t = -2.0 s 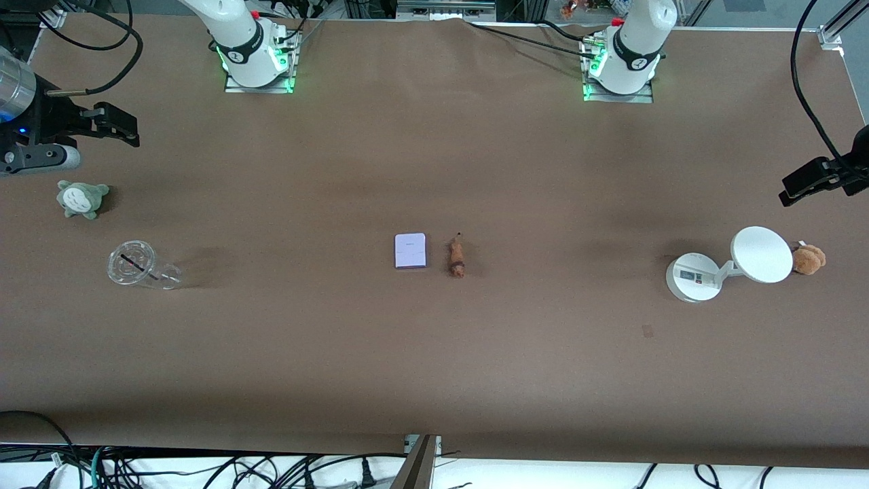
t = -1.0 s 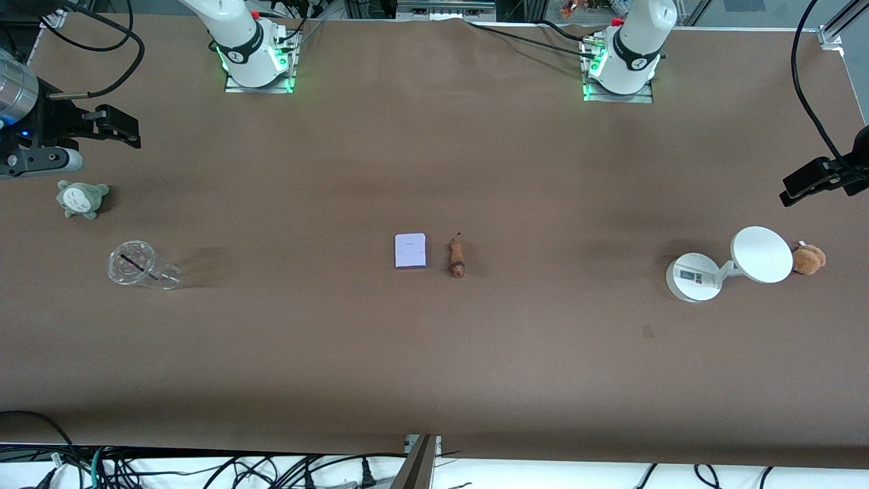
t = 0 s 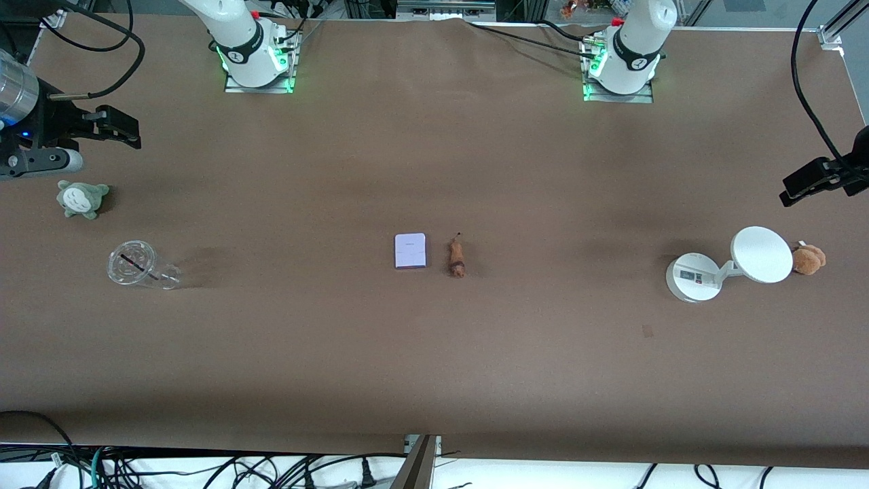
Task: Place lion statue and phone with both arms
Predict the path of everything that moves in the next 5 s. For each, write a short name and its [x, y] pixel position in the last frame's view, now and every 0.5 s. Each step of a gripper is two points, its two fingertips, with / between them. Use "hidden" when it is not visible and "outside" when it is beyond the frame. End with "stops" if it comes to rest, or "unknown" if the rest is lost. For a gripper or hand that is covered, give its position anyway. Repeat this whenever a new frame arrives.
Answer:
robot's left gripper: [785, 200]/[843, 190] [785, 200]/[843, 190] [785, 200]/[843, 190] [785, 200]/[843, 190] [785, 200]/[843, 190] [784, 201]/[843, 191] [781, 208]/[842, 199] [715, 228]/[772, 225] [668, 242]/[719, 245] [567, 246]/[612, 245] [496, 262]/[535, 254]
robot's right gripper: [80, 150]/[136, 144] [80, 150]/[136, 144] [89, 158]/[144, 152] [114, 178]/[166, 171] [111, 178]/[163, 171] [111, 179]/[163, 172] [113, 183]/[165, 177] stops

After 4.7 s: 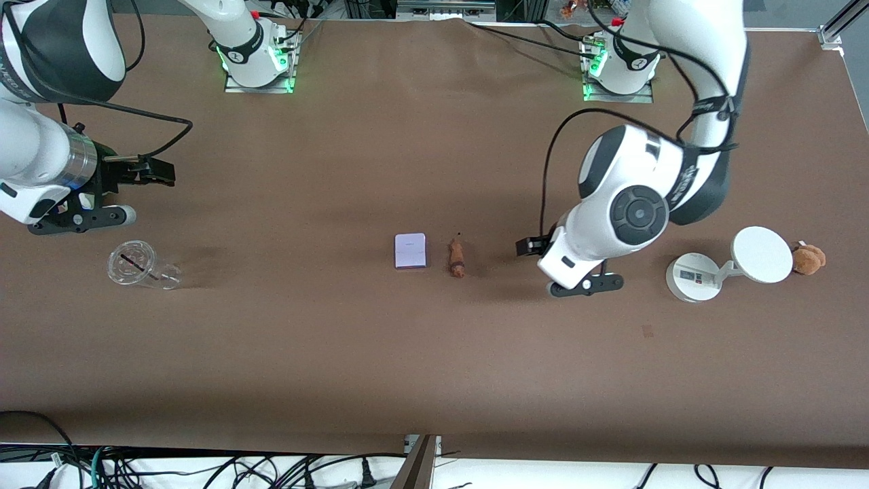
brown lion statue: [458, 257] hidden hidden hidden hidden hidden hidden [635, 287] [631, 288] stops
robot's left gripper: [526, 250]/[568, 245] [467, 259]/[504, 250] [440, 257]/[474, 248] [443, 263]/[476, 254] [451, 263]/[466, 259] [476, 279]/[490, 277] [582, 295]/[596, 296] [626, 292]/[640, 295] [619, 292]/[633, 294] [619, 294]/[632, 295] [617, 293]/[640, 297]
robot's right gripper: [118, 187]/[169, 181] [119, 187]/[169, 181] [119, 188]/[170, 182] [120, 188]/[171, 182] [160, 210]/[206, 206] [236, 239]/[279, 239] [311, 243]/[351, 244] [367, 242]/[403, 246] [385, 242]/[420, 246] [391, 242]/[425, 246] [394, 244]/[428, 245]

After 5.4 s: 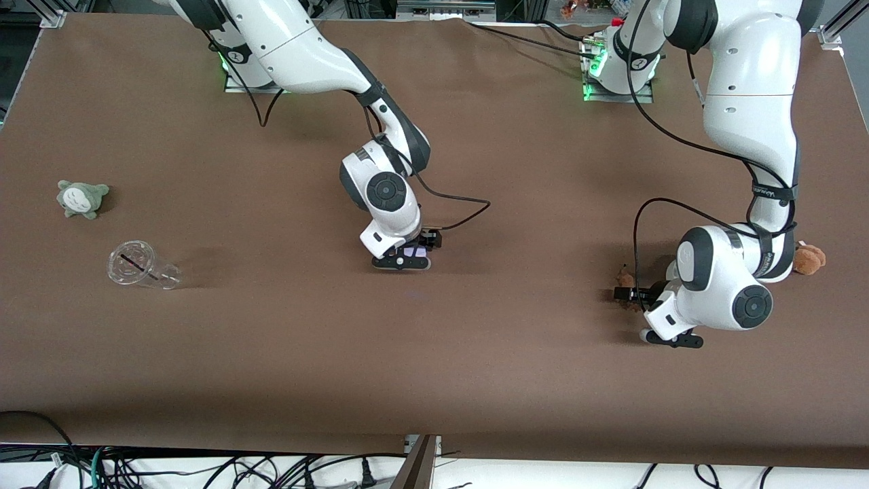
lavender phone: [410, 250] [403, 260] [314, 292] [248, 292] [229, 287] [213, 281] stops
robot's left gripper: [617, 294]/[650, 298] [616, 299]/[651, 304] [630, 306]/[667, 312] [688, 274]/[736, 283] [737, 194]/[789, 199] [707, 155]/[763, 157] [712, 152]/[770, 154] [741, 161]/[800, 161] [760, 171]/[820, 170] [768, 182]/[826, 179] [771, 184]/[828, 181]
robot's right gripper: [396, 246]/[429, 247] [391, 256]/[420, 256] [300, 284]/[331, 286] [234, 284]/[266, 286] [196, 275]/[228, 277] [197, 275]/[229, 275] [197, 275]/[229, 275] [191, 282]/[230, 280] [176, 260]/[220, 255] [121, 201]/[169, 194] [72, 153]/[128, 145]

